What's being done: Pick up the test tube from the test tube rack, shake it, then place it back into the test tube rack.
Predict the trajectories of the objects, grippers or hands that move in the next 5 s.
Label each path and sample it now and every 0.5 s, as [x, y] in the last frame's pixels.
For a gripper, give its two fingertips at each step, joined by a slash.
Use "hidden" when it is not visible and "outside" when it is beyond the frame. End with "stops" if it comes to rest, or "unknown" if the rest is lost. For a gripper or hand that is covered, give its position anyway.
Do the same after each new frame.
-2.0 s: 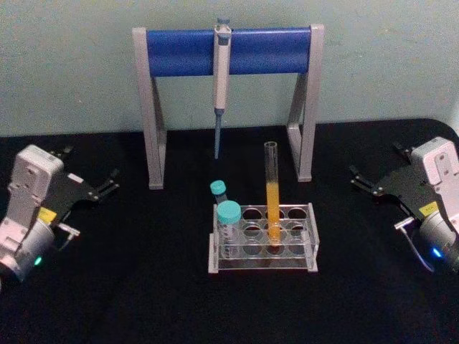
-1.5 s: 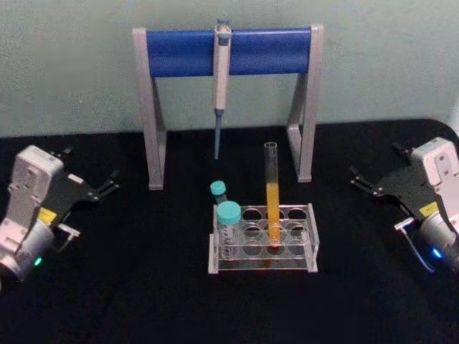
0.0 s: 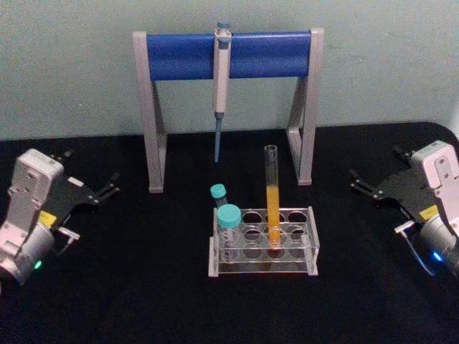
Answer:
robot's right gripper: [357, 175]/[398, 152] [357, 175]/[398, 152] [357, 175]/[398, 152] [354, 180]/[394, 157] [326, 196]/[363, 173] [288, 209]/[321, 186] [265, 208]/[296, 186] [257, 206]/[288, 183] [253, 204]/[284, 180] [255, 202]/[282, 181] [261, 197]/[276, 185]

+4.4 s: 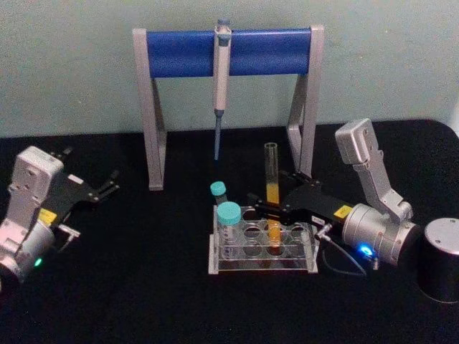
glass test tube with orange liquid: [273, 194] [273, 194] [273, 196] [273, 196] [278, 199] [284, 176] [289, 153] [287, 137] [291, 133] stops
robot's right gripper: [253, 203]/[284, 180] [260, 198]/[277, 184] [266, 194]/[273, 188] [266, 194]/[273, 188] [272, 196]/[279, 190] [277, 186]/[285, 180] [283, 159]/[291, 152] [280, 137]/[289, 130] [278, 134]/[287, 127] [293, 160]/[302, 153] [256, 159]/[264, 152]

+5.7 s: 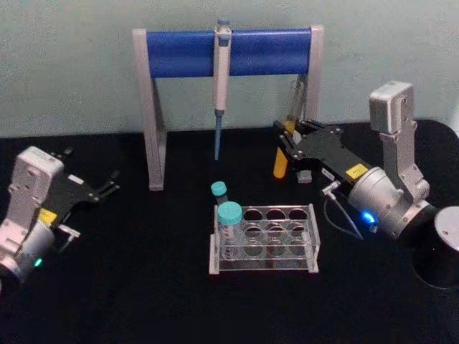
glass test tube with orange liquid: [288, 130] [292, 144] [295, 159] [286, 151] [273, 137] [280, 133] [280, 134] [298, 143] [273, 154] [265, 151] [278, 138]
robot's right gripper: [281, 130]/[290, 125] [280, 131]/[289, 126] [290, 154]/[299, 147] [259, 175]/[266, 167] [261, 140]/[270, 133] [273, 136]/[281, 130] [273, 137]/[281, 130] [292, 144]/[301, 138] [274, 173]/[282, 166] [252, 149]/[260, 142] [273, 139]/[281, 132]

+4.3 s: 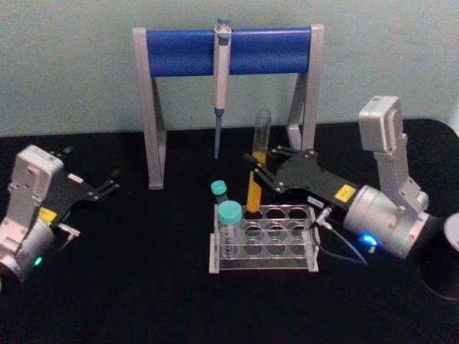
glass test tube with orange liquid: [258, 161] [275, 137] [282, 140] [282, 140] [281, 141] [281, 141] [280, 139] [280, 158] [279, 168] [281, 172] [280, 180]
robot's right gripper: [250, 164]/[258, 156] [268, 138]/[276, 132] [274, 139]/[282, 133] [274, 140]/[283, 134] [273, 140]/[282, 134] [273, 140]/[281, 134] [273, 142]/[281, 136] [272, 162]/[280, 154] [272, 170]/[279, 163] [274, 173]/[281, 166] [272, 181]/[280, 174]

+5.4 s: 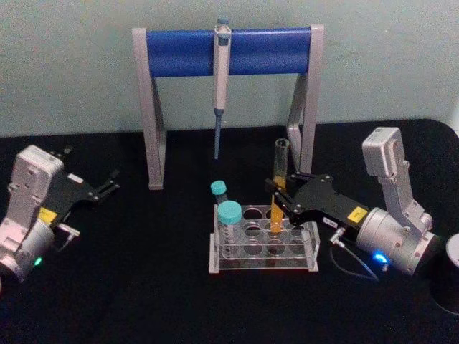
glass test tube with orange liquid: [279, 186] [280, 193] [278, 197] [276, 199] [274, 197] stops
robot's right gripper: [272, 188]/[279, 181] [273, 193]/[280, 186] [272, 196]/[279, 190] [271, 199]/[278, 192] [269, 200]/[279, 191] [261, 206]/[286, 185] [262, 209]/[293, 182] [316, 198]/[353, 176] [336, 215]/[375, 200] [327, 227]/[365, 213] [328, 226]/[366, 212]

